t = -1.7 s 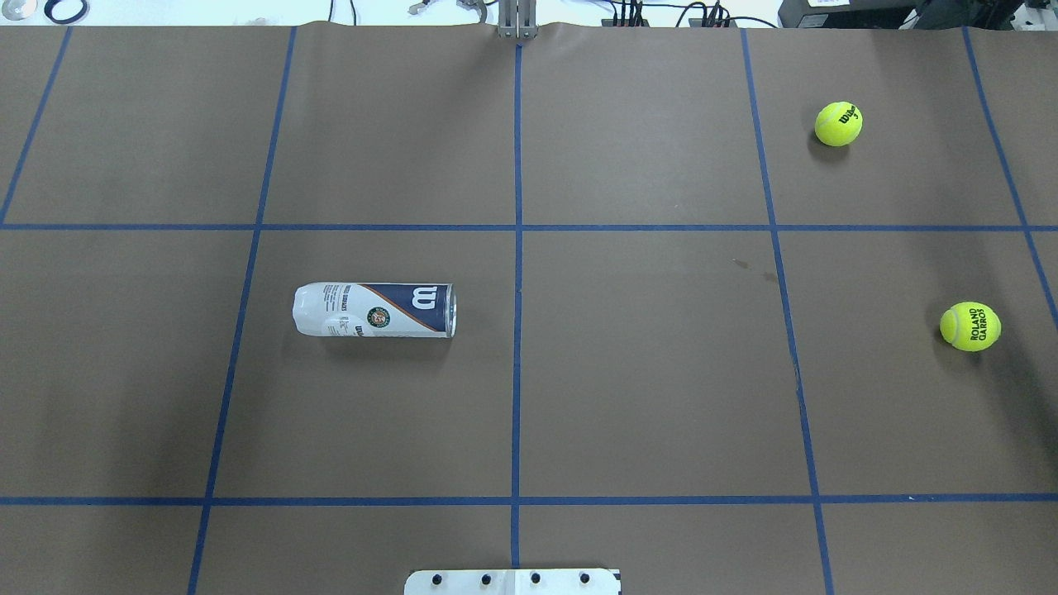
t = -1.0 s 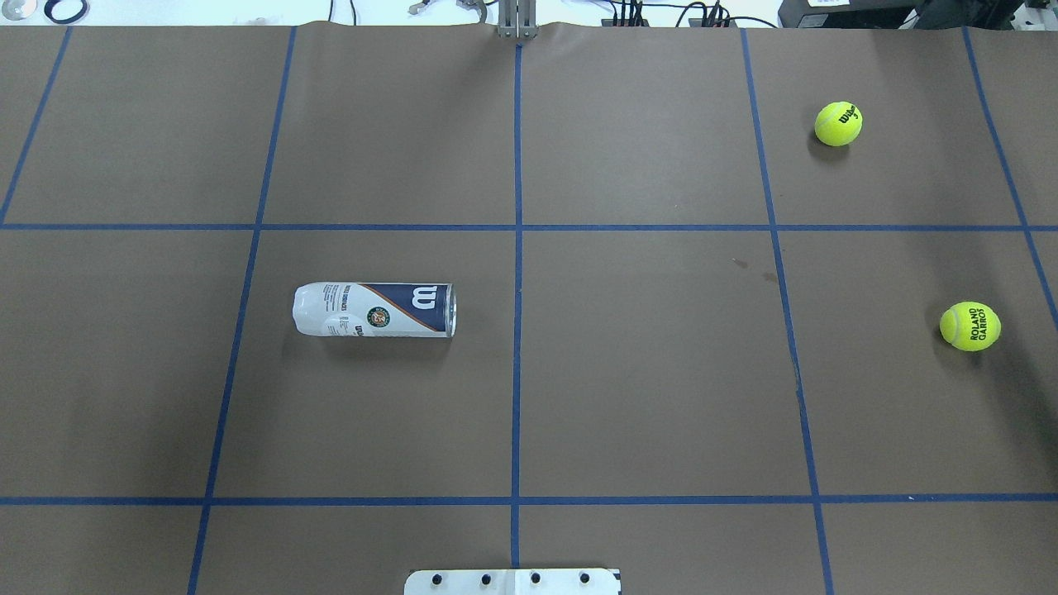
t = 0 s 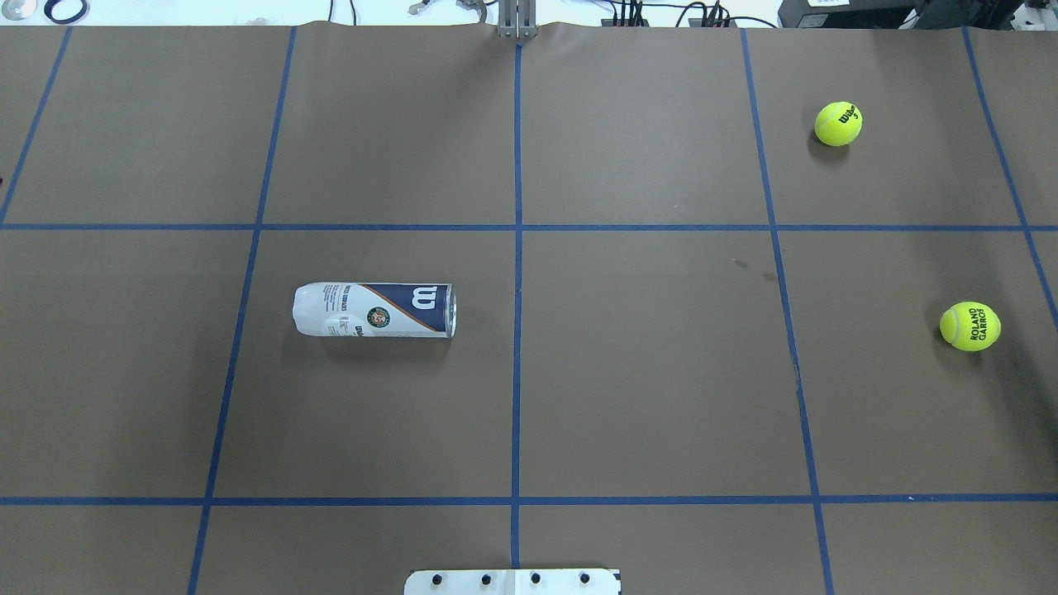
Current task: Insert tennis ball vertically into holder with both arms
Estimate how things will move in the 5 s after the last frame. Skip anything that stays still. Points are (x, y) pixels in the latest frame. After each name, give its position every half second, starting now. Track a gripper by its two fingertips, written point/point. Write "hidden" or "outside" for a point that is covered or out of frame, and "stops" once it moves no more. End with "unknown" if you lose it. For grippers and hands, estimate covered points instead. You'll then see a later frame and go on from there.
robot's left gripper: outside (104, 150)/(146, 176) (281, 178)/(310, 222) (372, 196)/(385, 257) (418, 207)/(423, 271) (440, 235)/(437, 299) (451, 259)/(446, 321) (451, 269)/(446, 330) (450, 275)/(445, 335) stops

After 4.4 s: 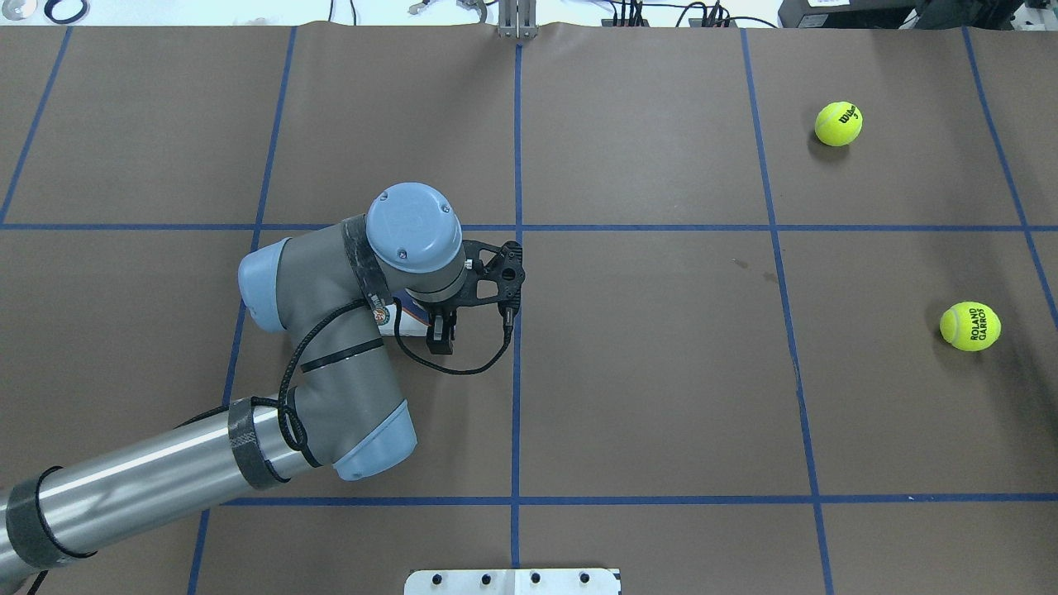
white tennis ball can: (375, 309) (375, 309) (375, 309) (375, 309) (375, 309) (377, 308) (379, 307) (399, 297) (461, 267) (517, 240) (525, 240)
robot's left gripper: (451, 277)/(446, 336) (450, 278)/(445, 337) (448, 280)/(444, 338) (448, 283)/(444, 341) (448, 285)/(443, 343) (449, 286)/(444, 343) (454, 288)/(449, 339) (473, 276)/(471, 326) (522, 225)/(531, 278) (557, 174)/(579, 228) (552, 173)/(579, 223)
robot's right gripper: outside outside outside outside outside outside outside outside outside (1050, 220)/outside (1001, 237)/(1056, 229)

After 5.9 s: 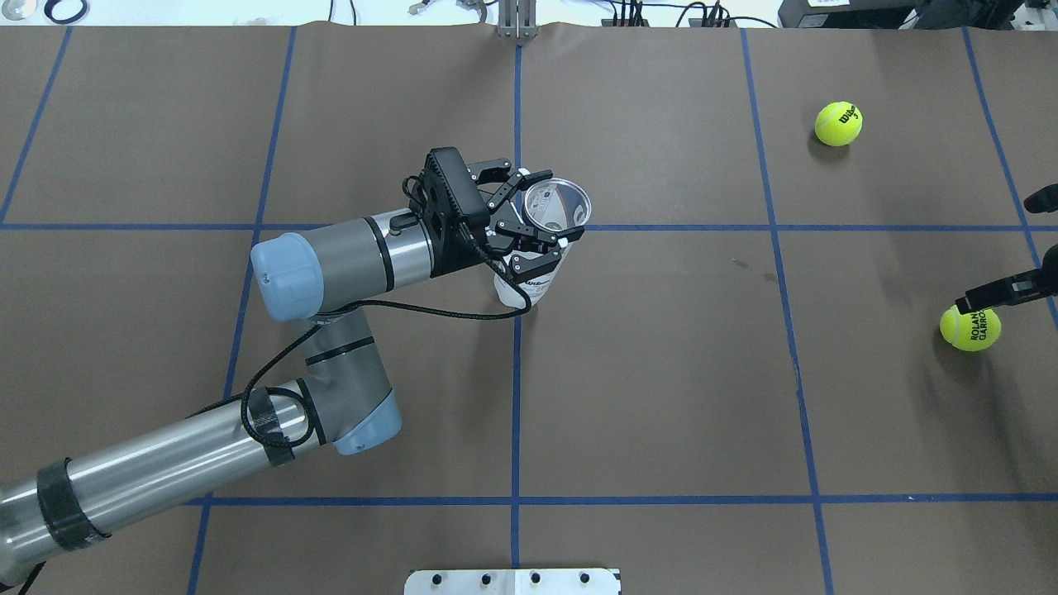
white tennis ball can: (541, 241) (539, 242) (538, 243) (540, 244) (549, 252) (553, 264) (539, 263) (521, 269) stops
Roland Garros tennis ball: (970, 326) (970, 326) (970, 326) (962, 319) (936, 300) (867, 261) (760, 210) (669, 203) (598, 205) (538, 215) (524, 233)
robot's left gripper: (552, 180)/(579, 229) (551, 180)/(579, 229) (550, 180)/(578, 229) (548, 182)/(576, 231) (553, 190)/(582, 239) (552, 207)/(583, 256) (536, 205)/(567, 256) (511, 219)/(540, 269) stops
robot's right gripper: (960, 307)/(1014, 296) (951, 322)/(1005, 310) (944, 329)/(996, 316) (943, 328)/(981, 319) (907, 299)/(945, 294) (830, 242)/(867, 245) (735, 202)/(776, 212) (632, 192)/(677, 210) (545, 191)/(594, 212) (506, 204)/(557, 226) (497, 222)/(548, 243)

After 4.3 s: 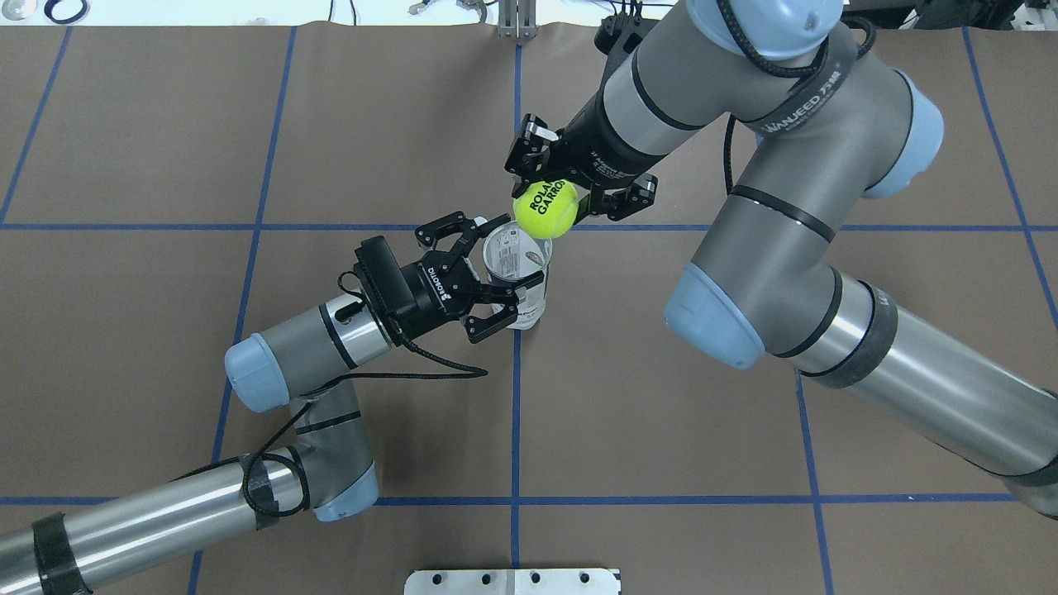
Roland Garros tennis ball: (546, 207) (527, 228) (523, 238) (521, 242) (518, 245) (515, 282) (518, 289) stops
robot's left gripper: (512, 221)/(542, 272) (514, 222)/(544, 272) (513, 219)/(543, 269) (512, 219)/(543, 269) (511, 219)/(542, 270) (508, 218)/(542, 273) (508, 217)/(542, 273) (506, 215)/(540, 269) (500, 207)/(537, 260) stops
robot's right gripper: (519, 194)/(570, 217) (498, 217)/(549, 238) (496, 226)/(547, 246) (495, 228)/(547, 249) (488, 223)/(554, 249) (488, 223)/(554, 249) (493, 222)/(559, 248) (584, 181)/(645, 209) (675, 149)/(735, 171) (739, 139)/(798, 151) (791, 136)/(850, 141)

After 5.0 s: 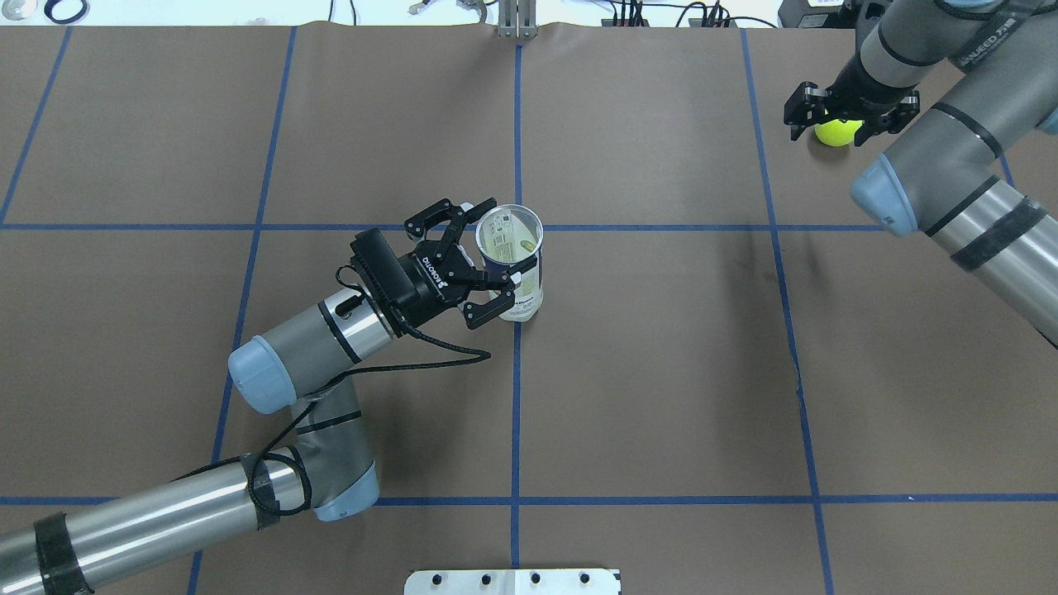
Wilson tennis ball: (838, 124) (838, 124) (838, 124) (840, 122) (832, 111) (776, 104) (675, 148) (573, 191) (543, 203) (527, 208) (511, 213)
robot's right gripper: (794, 136)/(853, 141) (834, 134)/(890, 135) (819, 130)/(872, 134) (817, 135)/(864, 138) (811, 122)/(847, 124) (752, 116)/(793, 124) (638, 185)/(683, 205) (540, 197)/(586, 224) (496, 203)/(542, 230) (481, 213)/(527, 238) (481, 212)/(526, 238)

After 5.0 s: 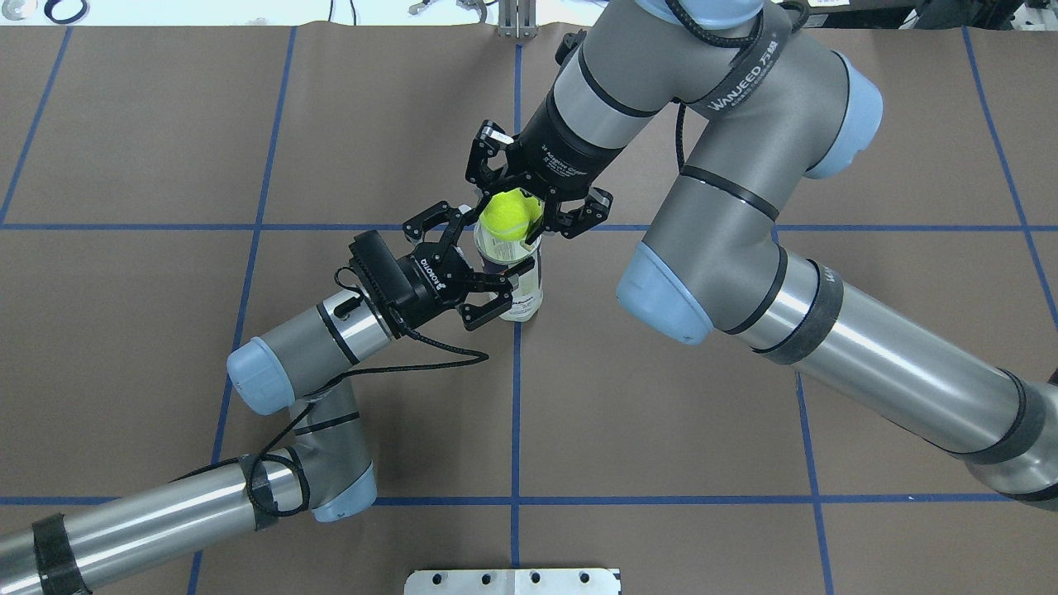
Wilson tennis ball: (511, 213) (509, 240) (510, 261) (513, 268) stops
robot's left gripper: (495, 207)/(532, 259) (496, 206)/(533, 258) (495, 206)/(533, 258) (498, 203)/(537, 256) (493, 183)/(537, 242) (390, 139)/(443, 186) (228, 120)/(279, 146) (109, 101)/(166, 120) (23, 93)/(81, 100) outside/(18, 108) outside
robot's right gripper: (481, 212)/(526, 238) (477, 216)/(528, 245) (469, 215)/(536, 252) (481, 196)/(551, 236) (531, 166)/(597, 208) (606, 143)/(670, 183) (710, 137)/(770, 167) (806, 133)/(866, 151) (881, 127)/(942, 135) (957, 146)/(1018, 147) (1039, 169)/outside

